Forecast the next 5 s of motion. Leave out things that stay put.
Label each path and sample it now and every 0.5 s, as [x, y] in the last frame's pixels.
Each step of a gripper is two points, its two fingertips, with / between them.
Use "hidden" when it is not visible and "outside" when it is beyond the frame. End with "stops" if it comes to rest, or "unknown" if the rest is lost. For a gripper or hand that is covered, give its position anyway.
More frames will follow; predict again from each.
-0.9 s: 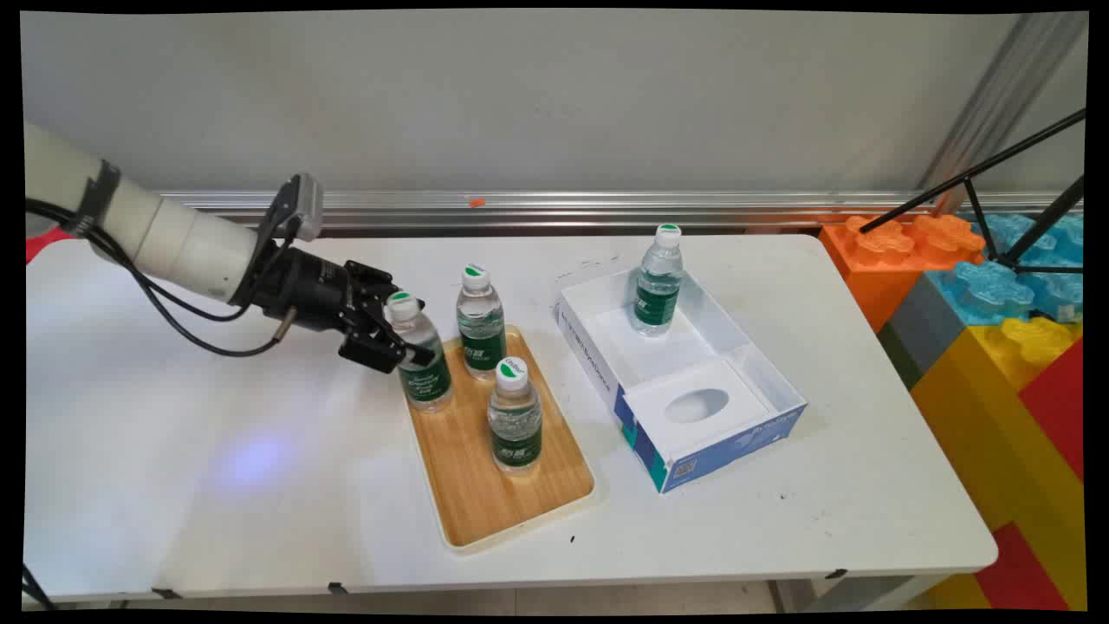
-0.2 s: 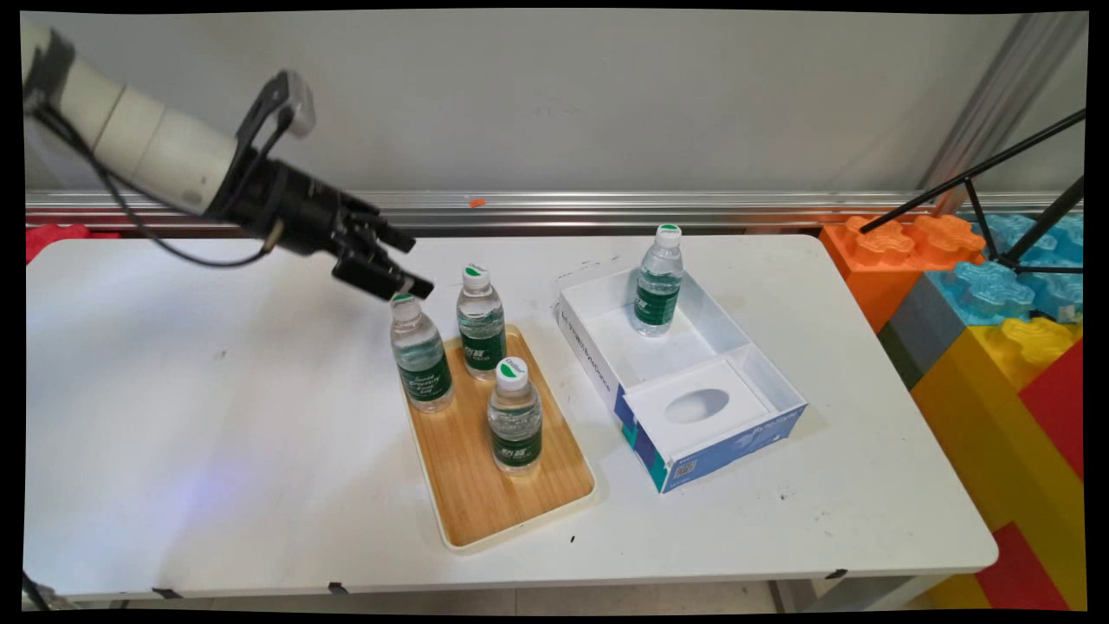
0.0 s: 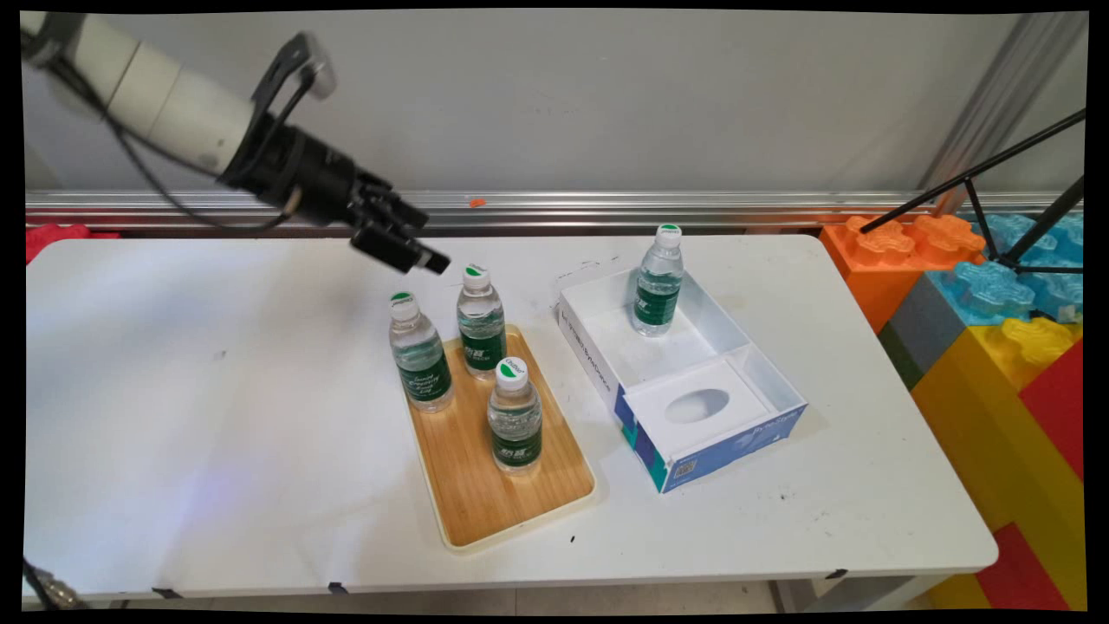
green-labeled water bottle: [659, 283] [659, 283] [659, 283] [659, 283] [659, 283] [660, 280] [668, 266] [675, 251] [688, 220] [683, 150] [606, 100]
black robot gripper: [445, 265]/[425, 220] [520, 258]/[501, 228] [584, 259]/[568, 239] [629, 274]/[616, 252] [660, 283]/[647, 255] [676, 286]/[662, 254] [686, 271]/[674, 243] [696, 256]/[685, 232] [712, 221]/[701, 201] [716, 146]/[704, 126] [642, 94]/[630, 70]

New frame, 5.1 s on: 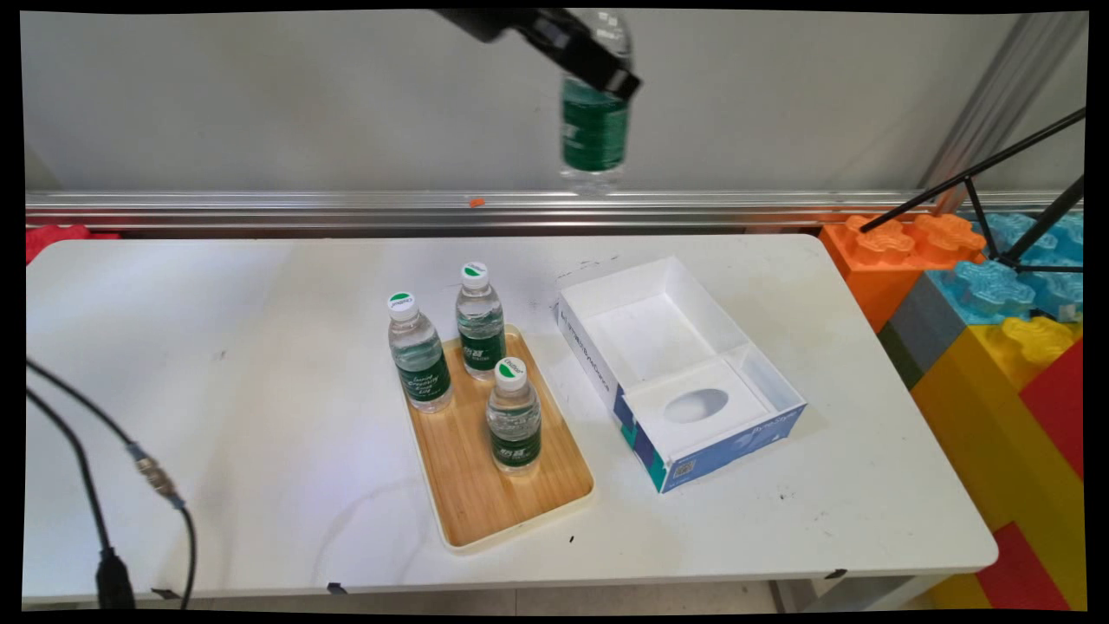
green-labeled water bottle: [596, 94] [466, 121] [385, 208] [358, 290] [354, 343] [373, 366] [397, 385] [418, 396] [432, 403] [439, 410] [441, 415]
black robot gripper: [632, 87]/[620, 62] [496, 118]/[487, 79] [411, 214]/[404, 171] [383, 300]/[376, 255] [376, 355]/[370, 309] [394, 377]/[389, 333] [418, 396]/[412, 353] [438, 410]/[430, 366] [453, 416]/[443, 373] [460, 423]/[450, 380] [462, 429]/[451, 386]

